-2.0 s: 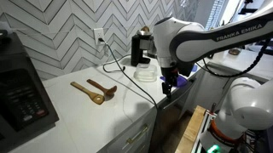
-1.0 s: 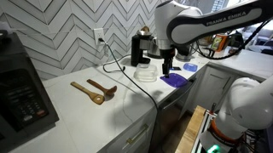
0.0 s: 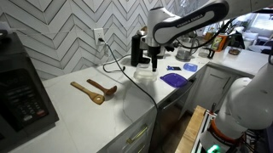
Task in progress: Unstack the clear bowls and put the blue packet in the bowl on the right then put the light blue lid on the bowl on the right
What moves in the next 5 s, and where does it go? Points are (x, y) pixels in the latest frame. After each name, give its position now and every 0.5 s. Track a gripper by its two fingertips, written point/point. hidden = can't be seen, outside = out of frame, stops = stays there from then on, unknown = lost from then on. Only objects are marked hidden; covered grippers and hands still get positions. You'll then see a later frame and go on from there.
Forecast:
clear plastic bowl: (146, 72) (146, 72) (146, 72) (146, 72) (148, 69) (149, 64) (157, 62) (166, 61) (167, 62) stops
gripper: (153, 63)/(154, 71) (150, 63)/(151, 70) (149, 68)/(149, 72) (148, 71)/(148, 72) (147, 70)/(147, 71) (151, 66)/(151, 66) (161, 61)/(161, 62) (170, 61)/(170, 62) (169, 61)/(170, 62) (170, 62)/(171, 63) (171, 64)/(172, 65)

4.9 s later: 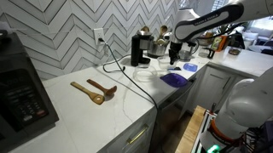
clear plastic bowl: (167, 63) (165, 65) (163, 68) stops
gripper: (171, 64)/(172, 64) (169, 65)/(169, 66) (169, 69)/(169, 70) (165, 63)/(168, 67) (171, 56)/(173, 63) (174, 54)/(174, 61) (179, 60)/(180, 66) (175, 61)/(178, 67) (172, 65)/(174, 68) (172, 67)/(173, 68) (172, 67)/(172, 67)

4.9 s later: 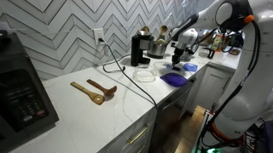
blue packet: (174, 68) (176, 64) (175, 60) (169, 61) (168, 63) (167, 66) (166, 65) (165, 68) stops
gripper: (172, 67)/(173, 67) (175, 64)/(175, 64) (174, 59)/(174, 59) (167, 60)/(167, 60) (164, 64)/(164, 64) (165, 66)/(165, 66) (164, 64)/(164, 64) (165, 62)/(167, 64) (169, 53)/(175, 57) (172, 51)/(178, 56) (177, 48)/(180, 54)

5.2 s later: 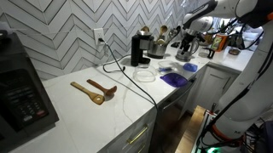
gripper: (181, 49)/(182, 55) (189, 53)/(187, 57) (194, 57)/(190, 59) (195, 58)/(190, 60) (201, 60)/(194, 61) (201, 66)/(194, 65) (197, 68)/(190, 66) (197, 69)/(194, 68) (201, 70)/(195, 68) (200, 71)/(196, 70) (200, 71)/(199, 70)

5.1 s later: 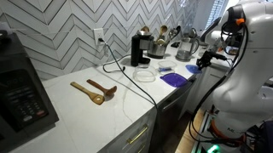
light blue lid: (194, 69) (188, 65) (183, 59) (182, 58) (176, 56) (171, 56) (168, 56) (165, 57) (163, 57) (163, 60) (164, 60)
gripper: (200, 71)/(199, 70) (194, 66)/(193, 66) (189, 60)/(188, 59) (189, 60)/(188, 59) (181, 58)/(181, 57) (176, 59)/(175, 58) (173, 59)/(172, 58) (173, 59)/(172, 58) (168, 60)/(167, 60) stops

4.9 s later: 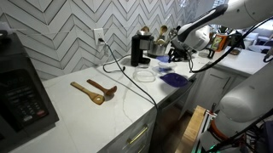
gripper: (169, 63)/(168, 62) (169, 63)/(168, 62) (168, 66)/(168, 65) (169, 66)/(169, 65) (170, 66)/(169, 66) (171, 67)/(169, 64) (173, 67)/(169, 62) (173, 66)/(169, 60) (176, 67)/(169, 59) (179, 68)/(171, 63) (180, 70)/(171, 65)

